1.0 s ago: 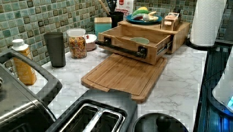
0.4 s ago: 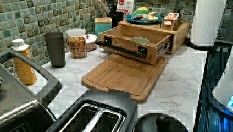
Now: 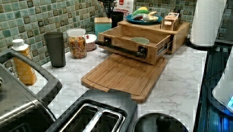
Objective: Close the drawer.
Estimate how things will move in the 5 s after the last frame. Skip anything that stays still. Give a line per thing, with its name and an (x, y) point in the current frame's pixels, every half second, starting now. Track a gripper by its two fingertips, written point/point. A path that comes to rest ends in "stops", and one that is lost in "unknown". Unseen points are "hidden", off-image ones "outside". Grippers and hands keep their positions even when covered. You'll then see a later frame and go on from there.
wooden drawer with black handle: (135, 43) (135, 43) (135, 43) (135, 43) (135, 43) (135, 43) (136, 42) (138, 42) (140, 40) (144, 38) (149, 36)
black robot gripper: (108, 18)/(110, 18) (102, 29)/(104, 29) (94, 41)/(96, 41) (102, 56)/(104, 56) (108, 60)/(110, 60) (110, 60)/(112, 61) (113, 58)/(115, 58) (117, 56)/(119, 56) (121, 52)/(123, 53) (127, 48)/(129, 48) (134, 44)/(136, 44)

